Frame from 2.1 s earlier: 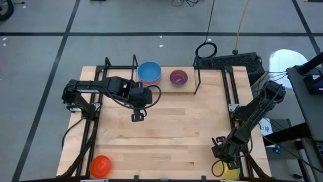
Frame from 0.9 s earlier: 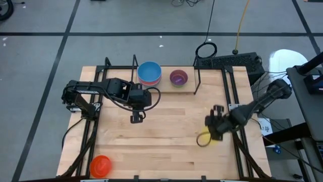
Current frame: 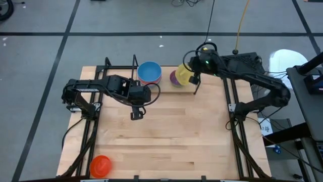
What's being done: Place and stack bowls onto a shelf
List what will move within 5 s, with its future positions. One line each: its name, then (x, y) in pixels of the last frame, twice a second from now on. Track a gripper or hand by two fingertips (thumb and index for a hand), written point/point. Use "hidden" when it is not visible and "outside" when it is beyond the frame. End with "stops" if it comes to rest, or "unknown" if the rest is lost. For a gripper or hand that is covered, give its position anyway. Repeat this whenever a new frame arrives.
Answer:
yellow bowl: (185, 74) (177, 73) (179, 77) stops
human hand: outside outside (217, 176)/(203, 173) (217, 174)/(202, 171) (221, 176)/(206, 173) (224, 178)/(209, 174) outside outside outside outside outside
robot's left gripper: (143, 103)/(143, 104) (143, 100)/(143, 100) (143, 96)/(143, 97) (143, 94)/(143, 95) (143, 95)/(143, 95) (143, 95)/(143, 95) (138, 99)/(138, 100) (130, 124)/(130, 125) (113, 138)/(115, 140) (113, 158)/(116, 159) (105, 165)/(108, 166)
robot's right gripper: (188, 64)/(188, 64) (178, 63)/(178, 63) (180, 67)/(180, 67) (180, 68)/(180, 68) (180, 69)/(180, 65) (182, 63)/(182, 61) (183, 63)/(183, 63) (187, 58)/(187, 58) (197, 54)/(197, 54) (203, 53)/(203, 53) (204, 55)/(204, 55)

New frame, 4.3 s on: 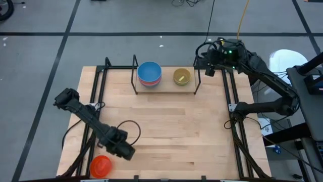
orange bowl: (100, 166) (100, 167) (100, 167) (101, 166) (103, 162) (106, 159) (121, 130) (139, 95) (156, 67) (164, 66) (173, 66)
robot's left gripper: (116, 152)/(118, 154) (107, 163)/(110, 163) (106, 165)/(109, 165) (110, 166)/(113, 167) (109, 166)/(112, 167) (114, 165)/(114, 165) (134, 142)/(134, 142) (152, 102)/(152, 103) (161, 73)/(161, 73) (174, 73)/(174, 73) (180, 72)/(180, 72)
robot's right gripper: (202, 54)/(202, 54) (204, 55)/(204, 55) (204, 55)/(204, 55) (204, 55)/(204, 55) (204, 55)/(204, 55) (204, 55)/(204, 55) (206, 54)/(206, 54) (212, 53)/(212, 53) stops

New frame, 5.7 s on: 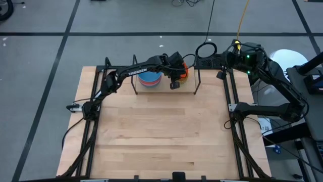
robot's left gripper: (180, 78)/(180, 78) (179, 76)/(179, 78) (181, 77)/(182, 80) (171, 64)/(172, 68) (136, 63)/(137, 67) (105, 65)/(105, 66) (64, 65)/(64, 66) (38, 73)/(38, 74) (21, 88)/(21, 89) (12, 106)/(13, 106) (12, 112)/(13, 113)
robot's right gripper: (213, 55)/(213, 55) (213, 55)/(213, 55) (213, 56)/(213, 56) (220, 54)/(220, 54) (238, 55)/(238, 55) (246, 56)/(246, 56) (249, 64)/(249, 64) (268, 71)/(268, 71) (279, 79)/(279, 79) (278, 82)/(278, 82) (265, 78)/(265, 78)

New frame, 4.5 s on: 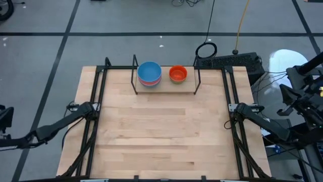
robot's left gripper: (13, 105)/(13, 106) (11, 112)/(12, 113) (41, 101)/(42, 102) (70, 91)/(71, 91) (103, 87)/(103, 88) (117, 87)/(117, 88) (122, 89)/(122, 90) (123, 88)/(123, 89) (122, 86)/(122, 86) (124, 87)/(124, 88) (124, 88)/(125, 88)
robot's right gripper: (279, 82)/(279, 82) (266, 78)/(266, 78) (241, 74)/(241, 74) (224, 74)/(224, 74) (218, 76)/(218, 76) (213, 81)/(213, 81) (209, 85)/(209, 85) (207, 86)/(207, 86) stops

